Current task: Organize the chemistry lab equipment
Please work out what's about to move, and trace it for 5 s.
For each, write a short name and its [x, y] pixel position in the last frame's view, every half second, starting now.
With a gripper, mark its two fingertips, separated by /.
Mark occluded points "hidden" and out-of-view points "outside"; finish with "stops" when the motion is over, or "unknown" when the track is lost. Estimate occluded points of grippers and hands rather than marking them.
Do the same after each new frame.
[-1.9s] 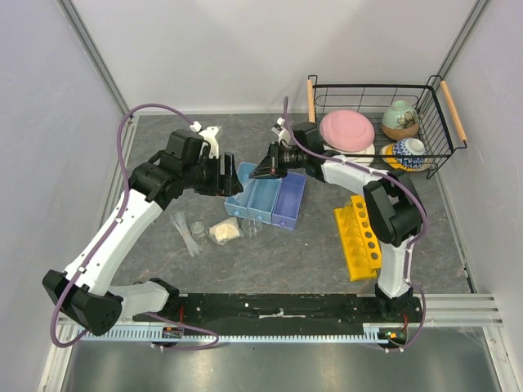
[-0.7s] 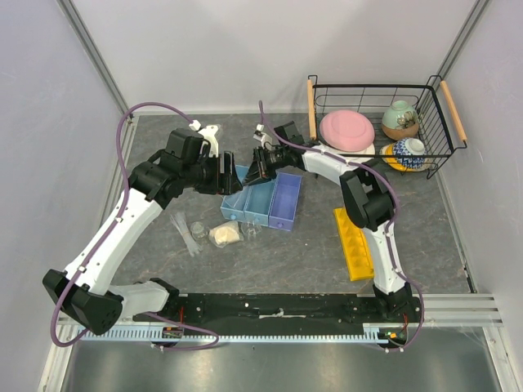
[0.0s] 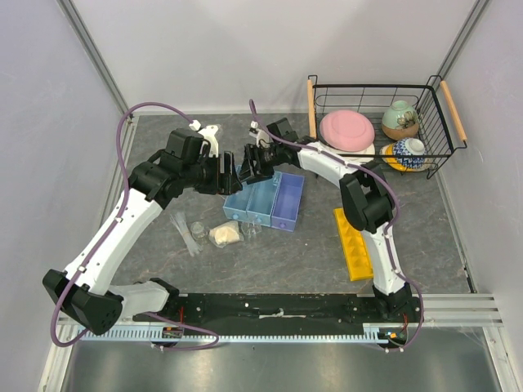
clear glass beaker: [252, 228] [252, 228] [252, 228] [252, 228] [252, 228] [257, 221] [268, 204] [292, 188] [293, 189] [292, 191] [291, 193]
robot's left gripper: [221, 185]/[242, 187] [219, 189]/[239, 191] [198, 192]/[220, 191] [188, 203]/[209, 199] [190, 204]/[210, 201] [192, 205]/[212, 201] [195, 208]/[214, 205] stops
robot's right gripper: [238, 182]/[248, 183] [238, 186]/[251, 180] [258, 224]/[272, 216] [256, 223]/[270, 217] [257, 226]/[266, 222] [261, 224]/[261, 224] [269, 207]/[269, 207] [303, 183]/[303, 183] [303, 184]/[303, 184] [297, 184]/[297, 184] [295, 187]/[300, 185]

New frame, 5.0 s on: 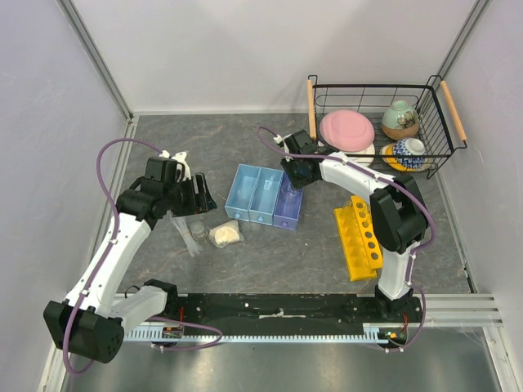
small glass flask: [199, 231] [199, 231] [199, 231] [199, 231] [199, 231] [199, 231] [199, 231] [196, 225] hidden [255, 191] [281, 204]
robot's left gripper: [196, 209]/[215, 206] [196, 209]/[215, 205] [192, 214]/[208, 210] [187, 225]/[204, 220] [189, 235]/[207, 230] [193, 237]/[210, 231] [195, 235]/[208, 231] [189, 232]/[203, 228] [200, 196]/[215, 194] [255, 186]/[270, 188] [282, 202]/[296, 206]
robot's right gripper: [295, 187]/[300, 185] [280, 171]/[287, 167] [262, 195]/[269, 190] [265, 205]/[273, 199] [269, 211]/[279, 204] [272, 215]/[282, 207] [272, 215]/[281, 207] [272, 215]/[281, 207] [277, 212]/[287, 204] [330, 184]/[342, 183] [332, 195]/[344, 194]

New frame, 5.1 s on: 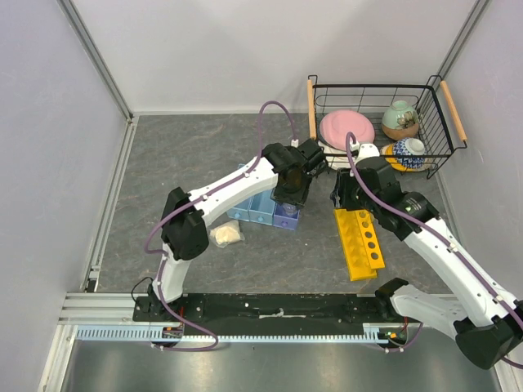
robot's left gripper: [283, 204]/[297, 208] [284, 206]/[297, 209] [282, 208]/[295, 212] [282, 208]/[295, 211] [282, 207]/[296, 211] [282, 205]/[297, 209] [278, 199]/[293, 202] [256, 188]/[273, 191] [214, 229]/[230, 230] stops
robot's right gripper: [333, 196]/[345, 194] [332, 199]/[344, 198] [331, 202]/[343, 200] [331, 202]/[343, 200] [331, 201]/[343, 200] [331, 201]/[343, 200] [329, 202]/[341, 201] [322, 204]/[333, 202] [301, 214]/[312, 211] stops

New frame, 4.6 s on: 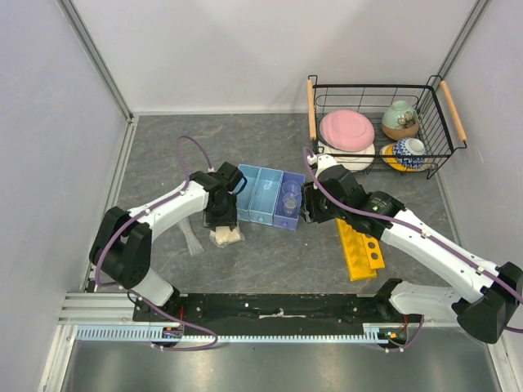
plastic bag with cream contents: [226, 234] [225, 236] [222, 239] [221, 207] [230, 185] [239, 174] [242, 179] [243, 186] stops
robot's left gripper: [216, 229]/[231, 229] [221, 230]/[228, 230] [223, 237]/[223, 237] [221, 207]/[221, 207] [238, 173]/[238, 173] [241, 171]/[241, 171] [246, 176]/[246, 176] [247, 189]/[247, 189] [244, 185]/[251, 185] [234, 163]/[242, 162] [197, 208]/[209, 205]
robot's right gripper: [300, 212]/[311, 208] [301, 211]/[312, 208] [303, 209]/[314, 206] [303, 212]/[314, 209] [302, 210]/[313, 207] [302, 211]/[313, 207] [299, 211]/[310, 208] [299, 211]/[309, 208] [299, 210]/[310, 207] [297, 210]/[307, 207] [288, 213]/[299, 209]

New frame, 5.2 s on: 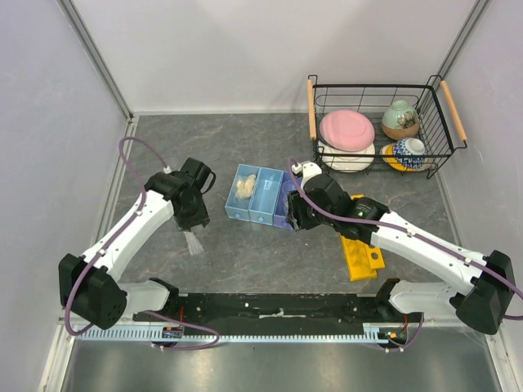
bundle of clear pipettes: [188, 233] [188, 233] [188, 233] [188, 233] [196, 227] [230, 186] [254, 180] [261, 190] [261, 196] stops
robot's left gripper: [191, 229]/[203, 225] [180, 236]/[192, 228] [183, 234]/[195, 227] [183, 232]/[189, 228] [188, 229]/[192, 227] [229, 159]/[233, 158] [260, 169]/[263, 170] [267, 179]/[270, 179] [265, 189]/[268, 190] [266, 192]/[270, 193] [264, 195]/[274, 196]
robot's right gripper: [287, 219]/[298, 214] [284, 224]/[296, 218] [284, 224]/[296, 218] [283, 226]/[295, 220] [282, 228]/[293, 222] [283, 230]/[295, 224] [304, 224]/[317, 219] [312, 227]/[324, 223] [312, 229]/[325, 225] stops

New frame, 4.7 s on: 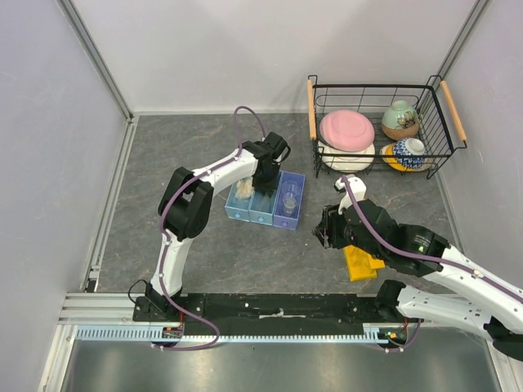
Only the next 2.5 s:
robot's left gripper: [267, 195]/[270, 196] [263, 191]/[276, 193] [260, 173]/[281, 176] [231, 164]/[260, 166] [207, 187]/[235, 191] unknown
robot's right gripper: [314, 230]/[326, 226] [315, 230]/[328, 226] [311, 230]/[326, 224] [299, 209]/[329, 202] [321, 182]/[356, 182] unknown

